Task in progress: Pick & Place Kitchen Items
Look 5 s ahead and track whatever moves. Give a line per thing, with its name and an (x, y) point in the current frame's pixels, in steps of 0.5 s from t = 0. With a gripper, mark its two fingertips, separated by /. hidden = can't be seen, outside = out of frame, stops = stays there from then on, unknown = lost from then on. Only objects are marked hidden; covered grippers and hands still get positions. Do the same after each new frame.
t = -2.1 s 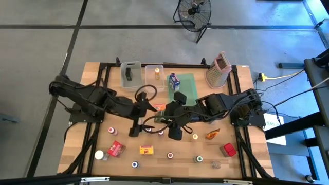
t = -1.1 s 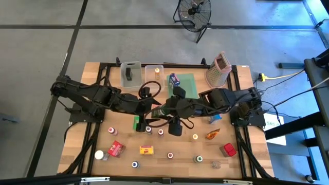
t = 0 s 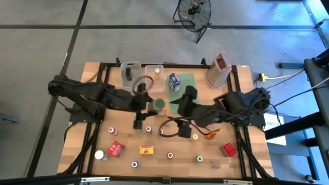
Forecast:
green-lidded jar: (158, 106) (154, 102) (152, 103) (152, 103) (153, 104) (153, 104) (152, 106) (158, 103) (163, 110) (166, 120) (163, 126)
robot's left gripper: (159, 104)/(159, 113) (163, 102)/(161, 113) (162, 101)/(161, 112) (164, 102)/(162, 113) (164, 102)/(162, 113) (164, 102)/(162, 114) (164, 100)/(163, 113) (160, 93)/(160, 106) (147, 88)/(149, 101) (153, 104)/(151, 113) (152, 113)/(149, 121)
robot's right gripper: (167, 116)/(170, 102) (160, 109)/(165, 92) (159, 111)/(163, 94) (155, 111)/(158, 94) (150, 115)/(152, 98) (150, 116)/(151, 100) (151, 115)/(151, 102) (155, 108)/(157, 96) (165, 111)/(167, 101) (165, 127)/(165, 118) (162, 131)/(161, 124)

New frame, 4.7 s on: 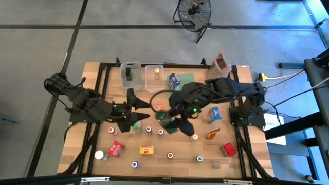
green-lidded jar: (167, 122) (160, 128) (156, 131) (156, 134) (156, 133) stops
robot's left gripper: (152, 107)/(150, 116) (150, 118)/(146, 126) (151, 121)/(146, 128) (154, 129)/(148, 134) stops
robot's right gripper: (166, 128)/(165, 120) (160, 133)/(159, 127) (155, 135)/(155, 129) stops

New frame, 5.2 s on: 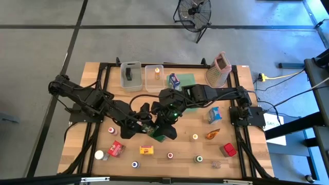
green-lidded jar: (154, 132) (153, 130) (146, 114) (136, 86) (133, 71) (131, 68) stops
robot's left gripper: (155, 128)/(149, 133) (155, 128)/(149, 133) (146, 109)/(143, 117) (133, 80)/(133, 88) (133, 69)/(134, 76) (134, 62)/(136, 67) (133, 66)/(134, 72) (131, 65)/(132, 71) (129, 64)/(130, 69) stops
robot's right gripper: (153, 136)/(153, 129) (152, 134)/(151, 123) (164, 119)/(165, 107) (174, 130)/(173, 115) (184, 131)/(182, 116) (185, 120)/(184, 105) (182, 110)/(181, 96) (181, 106)/(181, 92) stops

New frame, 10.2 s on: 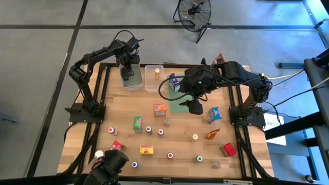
robot's left gripper: (128, 64)/(128, 71) (126, 63)/(127, 72) (125, 56)/(126, 67) (126, 62)/(129, 74) (136, 87)/(136, 98) (148, 112)/(143, 125) (150, 115)/(147, 127) (149, 122)/(145, 134) (151, 123)/(147, 134) stops
robot's right gripper: (180, 105)/(179, 92) (180, 105)/(179, 92) (181, 106)/(179, 93) (183, 111)/(180, 98) (185, 123)/(182, 109) (187, 133)/(183, 118) (187, 141)/(184, 126) (181, 146)/(179, 130) (181, 150)/(178, 134) stops

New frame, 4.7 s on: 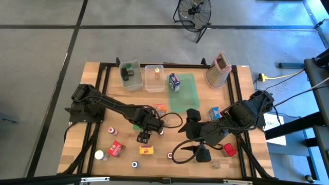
robot's left gripper: (152, 123)/(149, 134) (152, 125)/(149, 135) (151, 125)/(148, 135) (152, 124)/(149, 135) (152, 124)/(149, 135) (152, 124)/(149, 135) (151, 126)/(148, 136) (151, 125)/(149, 135) (150, 127)/(149, 133) (150, 127)/(149, 132) (146, 121)/(144, 126)
robot's right gripper: (181, 149)/(179, 133) (181, 150)/(179, 134) (182, 148)/(179, 132) (181, 146)/(179, 130) (181, 145)/(179, 129) (181, 145)/(179, 129) (180, 144)/(179, 128) stops

